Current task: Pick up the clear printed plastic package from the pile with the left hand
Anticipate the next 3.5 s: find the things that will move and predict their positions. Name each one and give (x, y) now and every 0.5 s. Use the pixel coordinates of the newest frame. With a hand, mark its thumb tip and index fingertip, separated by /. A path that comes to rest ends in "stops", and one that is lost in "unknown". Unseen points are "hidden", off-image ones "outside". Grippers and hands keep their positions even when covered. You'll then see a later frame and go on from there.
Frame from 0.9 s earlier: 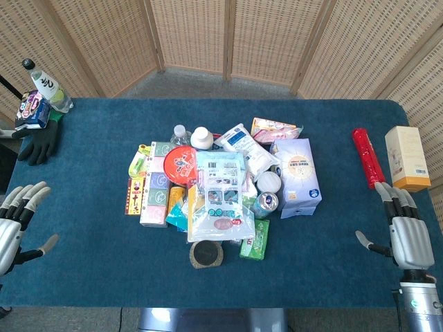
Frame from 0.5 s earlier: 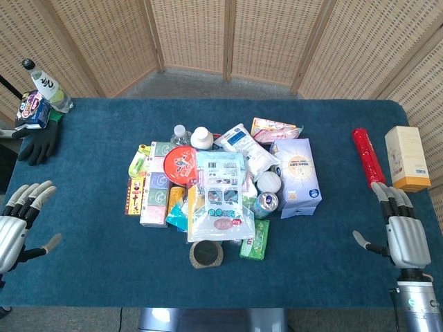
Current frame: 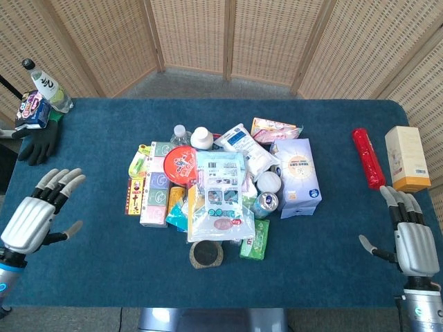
clear printed plastic package: (220, 197) (220, 197) (220, 197) (220, 197) (224, 197) (230, 191) (220, 181) (208, 175)
left robot hand: (81, 223)/(84, 177) (142, 204)/(156, 165) (169, 197)/(188, 161) (186, 196)/(207, 162) (201, 193)/(223, 166) (212, 180)/(225, 164) (198, 163)/(208, 150) (181, 154)/(193, 139)
right robot hand: (361, 237)/(382, 187) (377, 242)/(404, 194) (390, 245)/(422, 197) (400, 248)/(437, 201) (413, 254)/(442, 207) (421, 258)/(442, 211) (415, 255)/(442, 208) (408, 252)/(442, 205)

